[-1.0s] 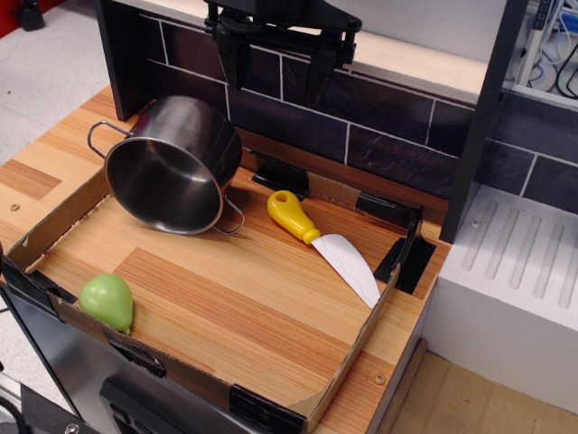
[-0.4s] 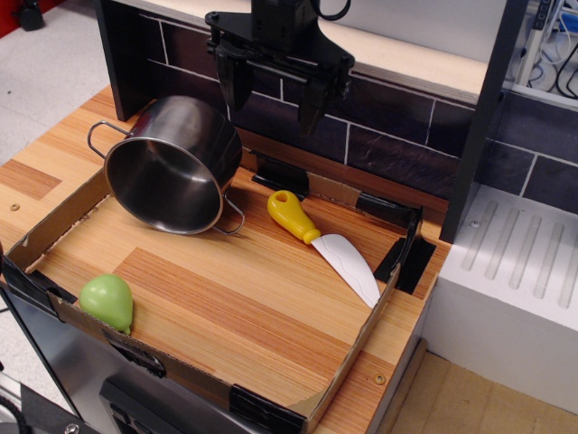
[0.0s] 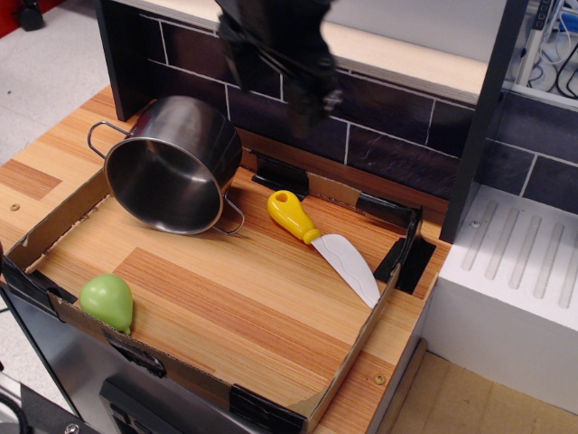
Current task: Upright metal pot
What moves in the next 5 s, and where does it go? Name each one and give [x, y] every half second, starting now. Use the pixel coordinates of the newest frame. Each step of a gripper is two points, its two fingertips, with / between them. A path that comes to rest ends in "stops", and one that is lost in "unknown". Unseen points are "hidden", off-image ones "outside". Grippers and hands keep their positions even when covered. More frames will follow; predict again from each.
stainless steel pot: [172, 165] [172, 165] [172, 165] [172, 165] [172, 165] [184, 163] [189, 156] [174, 171] [160, 187] [160, 197] [160, 207]
black robot gripper: [244, 92]/[302, 137] [170, 109]/[192, 156] [134, 132]/[138, 179] [143, 135]/[146, 181] [146, 143]/[148, 177] [149, 139]/[154, 167] [149, 129]/[158, 154] [132, 133]/[143, 153] [115, 137]/[127, 152] [115, 129]/[140, 152] [116, 121]/[152, 152]

